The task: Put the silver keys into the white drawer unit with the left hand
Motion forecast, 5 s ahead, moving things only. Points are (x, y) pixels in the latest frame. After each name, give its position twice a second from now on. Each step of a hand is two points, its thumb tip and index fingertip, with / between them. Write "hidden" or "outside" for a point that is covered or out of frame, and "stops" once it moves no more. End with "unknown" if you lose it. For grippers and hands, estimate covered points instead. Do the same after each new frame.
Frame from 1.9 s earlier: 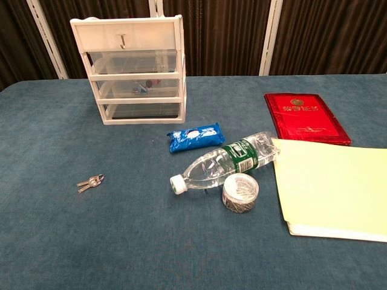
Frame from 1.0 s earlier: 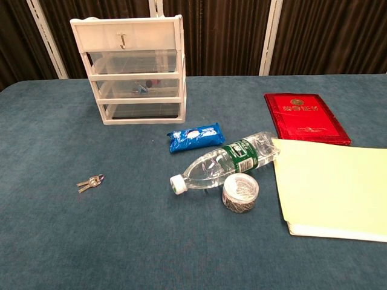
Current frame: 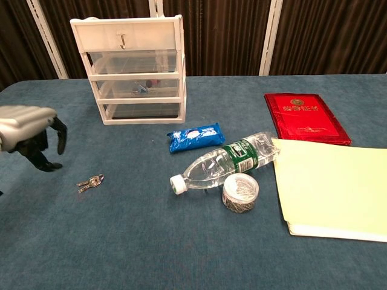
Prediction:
silver keys on a ring: (91, 182) (91, 182) (91, 183) (91, 183) (92, 183) (92, 183) (92, 183) (92, 183) (92, 182) (98, 175) (106, 153)
left robot hand: (61, 166)/(60, 153) (82, 174)/(82, 162) (98, 180)/(99, 167) (103, 180)/(103, 168) (103, 182)/(103, 171) (103, 185)/(103, 175) (103, 187)/(101, 178) (102, 186)/(100, 177) (101, 183)/(101, 176) (102, 174)/(102, 168) (108, 147)/(107, 142)

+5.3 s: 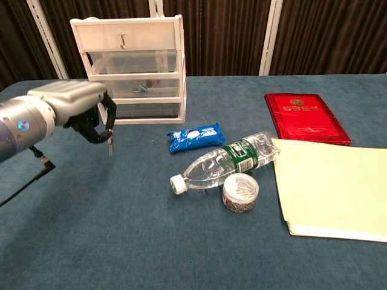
silver keys on a ring: (111, 141) (123, 95) (127, 65) (129, 52) (129, 51) (133, 46) (131, 41) (122, 43) (120, 47) (123, 49) (123, 51)
left robot hand: (111, 134)/(109, 128) (121, 85)/(120, 80) (126, 54)/(124, 49) (128, 42)/(126, 37) (128, 41)/(126, 36) (133, 35)/(132, 31) (130, 29)/(129, 25) (121, 33)/(119, 28) (118, 36)/(118, 32) (122, 37)/(122, 33) (122, 40)/(121, 35)

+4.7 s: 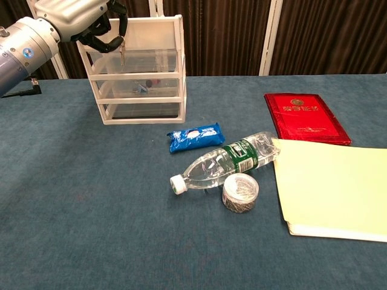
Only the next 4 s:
silver keys on a ring: (122, 51) (125, 51) (122, 51) (122, 50) (122, 51) (121, 52) (124, 54) (125, 59) (126, 59)
left robot hand: (122, 39)/(122, 36) (123, 40)/(120, 35) (122, 39)/(119, 33) (122, 38)/(118, 31) (121, 39)/(115, 31) (120, 40)/(113, 31) (121, 41)/(114, 29) (123, 38)/(117, 20) (117, 31)/(111, 0)

